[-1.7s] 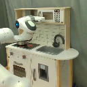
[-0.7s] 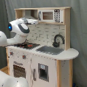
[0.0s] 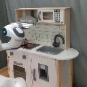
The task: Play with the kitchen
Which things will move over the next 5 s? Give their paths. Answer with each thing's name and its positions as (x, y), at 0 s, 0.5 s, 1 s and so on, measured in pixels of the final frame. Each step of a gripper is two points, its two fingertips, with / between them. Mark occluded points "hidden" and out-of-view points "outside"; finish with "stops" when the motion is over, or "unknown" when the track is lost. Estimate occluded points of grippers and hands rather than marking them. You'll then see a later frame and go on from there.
gripper: (25, 24)/(31, 25) (19, 26)/(26, 27) (15, 29)/(21, 30) (13, 32)/(20, 33) (13, 35)/(20, 36) (13, 40)/(20, 41) (14, 45)/(20, 47) (16, 52)/(22, 54) (19, 57)/(25, 58) (21, 56)/(27, 57) (21, 56)/(27, 57)

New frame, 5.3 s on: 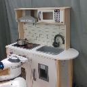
gripper: (20, 56)/(26, 57) (17, 57)/(23, 60) (15, 59)/(21, 62) (14, 61)/(20, 65) (13, 62)/(19, 66) (12, 61)/(17, 67) (12, 61)/(17, 68) (14, 62)/(17, 69) (16, 63)/(19, 71) (19, 64)/(20, 71) (20, 63)/(21, 71)

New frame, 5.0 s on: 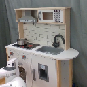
gripper: (20, 63)/(21, 71) (21, 62)/(21, 69) (17, 59)/(17, 66) (15, 56)/(16, 64) (13, 55)/(15, 62) (12, 53)/(15, 60) (10, 52)/(14, 59) (9, 52)/(13, 58) (8, 53)/(13, 59) (7, 53)/(13, 58) (8, 53)/(14, 57)

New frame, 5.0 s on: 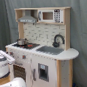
gripper: (8, 53)/(14, 57) (7, 53)/(13, 56) (8, 54)/(14, 55) (8, 53)/(14, 54) (7, 52)/(13, 54) (7, 52)/(13, 54) (8, 53)/(14, 55) (10, 54)/(16, 56) (13, 54)/(19, 56) (17, 56)/(23, 57) (20, 56)/(26, 58)

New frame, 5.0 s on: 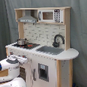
gripper: (20, 56)/(26, 58) (20, 55)/(26, 56) (16, 54)/(22, 57) (11, 51)/(17, 55) (7, 46)/(13, 50) (4, 42)/(10, 46) (3, 40)/(8, 45) (2, 37)/(7, 42) (2, 33)/(6, 40) (4, 30)/(7, 37) (7, 28)/(9, 35)

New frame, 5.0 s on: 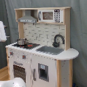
gripper: (7, 28)/(9, 35) (10, 27)/(11, 35) (12, 28)/(12, 35) (14, 30)/(13, 37) (15, 31)/(14, 38) (16, 31)/(15, 37) (16, 32)/(15, 38) (17, 34)/(16, 39) (20, 36)/(19, 41) (21, 38)/(20, 42) (21, 40)/(20, 44)

